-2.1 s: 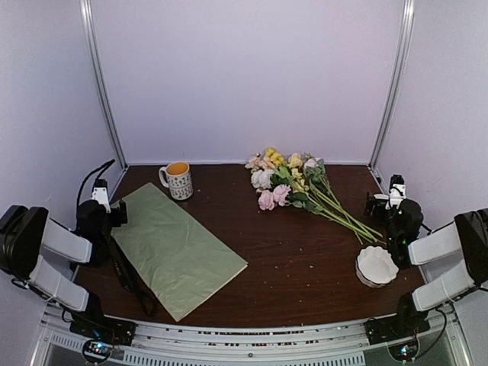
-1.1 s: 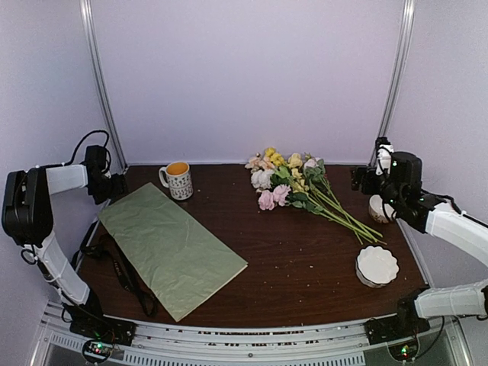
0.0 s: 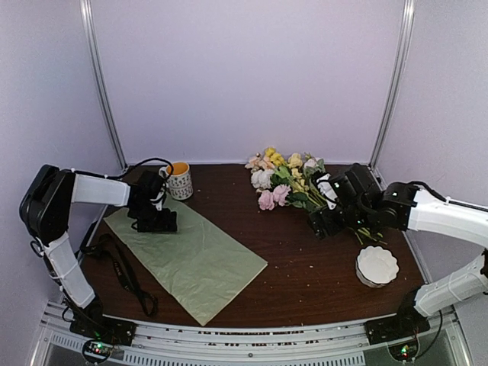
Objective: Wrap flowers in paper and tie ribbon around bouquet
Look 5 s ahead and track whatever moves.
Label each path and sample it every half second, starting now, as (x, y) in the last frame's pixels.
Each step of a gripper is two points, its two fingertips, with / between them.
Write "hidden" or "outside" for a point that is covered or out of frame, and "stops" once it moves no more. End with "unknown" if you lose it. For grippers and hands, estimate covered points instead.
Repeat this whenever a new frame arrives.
green and peach wrapping paper: (188, 254) (189, 254) (189, 254) (189, 253) (188, 246) (192, 235) (225, 201) (235, 206) (223, 242) (220, 248) (223, 240)
robot's left gripper: (154, 230)/(176, 229) (164, 228)/(187, 232) (144, 253)/(167, 246) (144, 254)/(166, 246) (149, 248)/(170, 241) (149, 248)/(170, 242) (135, 242)/(157, 238) (141, 225)/(164, 223) (155, 238)/(176, 237) (168, 232)/(183, 233) (192, 229)/(201, 233)
robot's right gripper: (308, 223)/(336, 205) (289, 244)/(315, 227) (258, 261)/(276, 244) (249, 271)/(262, 257) (237, 275)/(247, 270) (239, 254)/(240, 254) (263, 214)/(263, 214) (333, 163)/(333, 163) (268, 299)/(268, 298) (254, 294)/(255, 294) (245, 281)/(245, 281)

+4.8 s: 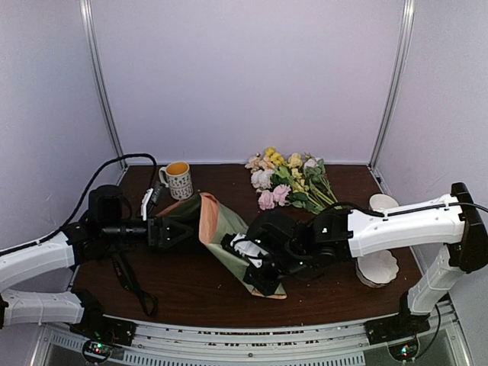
green and peach wrapping paper: (223, 239) (224, 240) (230, 244) (234, 244) (238, 244) (240, 244) (240, 245) (238, 247) (236, 248) (249, 250) (254, 252)
robot's left gripper: (182, 229)/(192, 231) (200, 222)/(209, 224) (211, 226)/(211, 226) (210, 230)/(210, 230) (207, 231)/(207, 231) (187, 222)/(187, 222) (179, 235)/(179, 235) (170, 277)/(172, 277) (163, 253)/(179, 258) (157, 242)/(179, 252) (156, 241)/(179, 245)
robot's right gripper: (245, 281)/(245, 281) (244, 281)/(244, 281) (254, 227)/(272, 211) (218, 251)/(243, 228) (247, 224)/(258, 215) (303, 181)/(303, 181) (314, 218)/(315, 218) (318, 234)/(318, 234) (308, 221)/(309, 220) (312, 213)/(326, 210) (332, 173)/(345, 172)

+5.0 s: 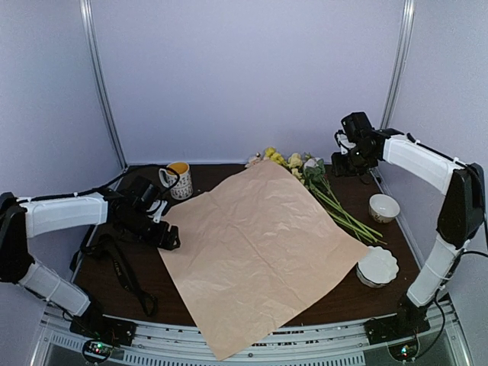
green and peach wrapping paper: (254, 252) (254, 252) (254, 252) (254, 252) (254, 252) (244, 257) (240, 259) stops
pale pink flower stem: (326, 191) (326, 191) (326, 191) (330, 191) (338, 189) (334, 205) (335, 206) (336, 206) (340, 207) (363, 178) (391, 130)
peach flower stem: (299, 190) (299, 190) (299, 190) (300, 191) (302, 193) (305, 199) (305, 200) (305, 201) (305, 201) (308, 194) (311, 188)
bright yellow flower stem: (314, 190) (314, 190) (314, 190) (316, 191) (322, 190) (336, 194) (337, 194) (337, 194) (337, 194) (336, 193) (340, 186)
pale yellow rose spray: (315, 192) (315, 192) (315, 192) (316, 192) (320, 191) (324, 198) stops
robot's right gripper: (332, 173)/(345, 172) (336, 198)/(344, 196) (338, 201)/(345, 198) (344, 215)/(346, 214) (348, 208)/(351, 208) (336, 222)/(343, 222) (336, 196)/(345, 197) (336, 206)/(343, 207) (340, 209)/(341, 209) (362, 180)/(364, 181) (393, 143)/(394, 143)

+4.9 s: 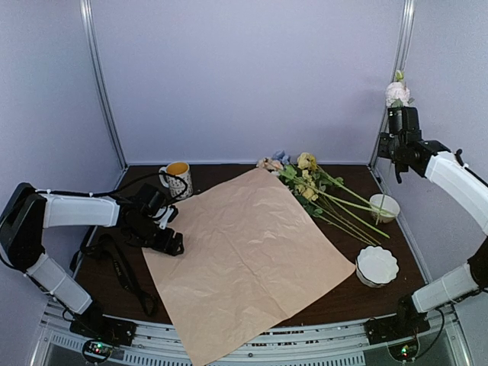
pale pink flower stem: (392, 133) (385, 101) (319, 153) (252, 205) (218, 227) stops
peach flower stem: (311, 187) (307, 194) (307, 194) (307, 194) (307, 194) (307, 194) (307, 194) (307, 194) (309, 195) (318, 175) (279, 174)
bright yellow flower stem: (340, 185) (338, 197) stops
robot's left gripper: (161, 245)/(183, 251) (161, 244)/(183, 249) (160, 241)/(182, 246) (159, 240)/(181, 246) (158, 238)/(181, 244) (159, 237)/(182, 243) (160, 237)/(183, 243) (160, 237)/(183, 243) (161, 232)/(183, 239) stops
robot's right gripper: (392, 144)/(394, 144) (379, 115)/(381, 116) (250, 196)/(251, 197) (234, 196)/(244, 203) (327, 175)/(340, 176) (326, 214)/(334, 211) (323, 211)/(330, 208) (321, 212)/(327, 210) (322, 214)/(328, 212) (331, 204)/(332, 203) (312, 168)/(313, 168)

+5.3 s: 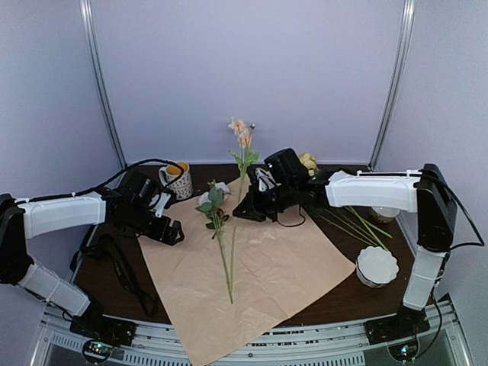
peach flower stem: (240, 187) (235, 219) (232, 221) stops
bright yellow flower stem: (338, 197) (338, 197) (338, 197) (338, 197) (340, 195) (348, 172) (309, 163) (247, 214) (245, 225) stops
robot's right gripper: (236, 212)/(237, 213) (241, 209)/(256, 213) (346, 195)/(363, 191) (351, 203)/(360, 200) (354, 215)/(358, 213) (361, 200)/(363, 200) (293, 176)/(294, 177) (234, 234)/(240, 238) (307, 179)/(323, 179) (340, 210)/(350, 207) (347, 220)/(354, 218)

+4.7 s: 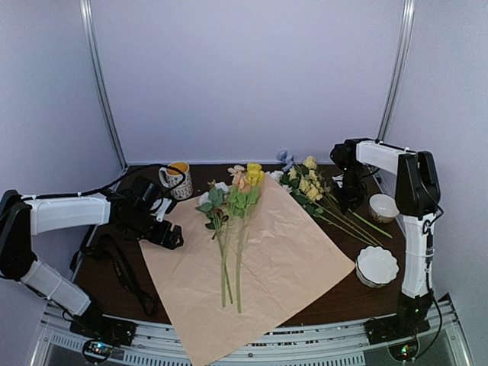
pale yellow rose spray: (326, 198) (330, 197) (334, 195) (300, 204) (265, 212) (248, 216) stops
white flower stem: (310, 202) (310, 202) (310, 202) (310, 202) (310, 202) (310, 202) (310, 202) (310, 202) (320, 188) (318, 128) (273, 85)
robot's left gripper: (160, 236)/(182, 243) (160, 236)/(182, 243) (160, 236)/(182, 243) (160, 236)/(182, 243) (161, 236)/(183, 242) (161, 236)/(183, 243) (161, 236)/(183, 243) (160, 236)/(182, 243) (159, 227)/(181, 234) (167, 205)/(186, 215) (226, 197)/(237, 210)
robot's right gripper: (345, 213)/(353, 211) (348, 223)/(354, 221) (354, 217)/(356, 216) (328, 155)/(330, 155) (233, 226)/(234, 227) (274, 199)/(292, 194) (332, 212)/(344, 206) (335, 226)/(343, 222) (343, 220)/(344, 219) (354, 157)/(355, 157) (225, 182)/(225, 182)

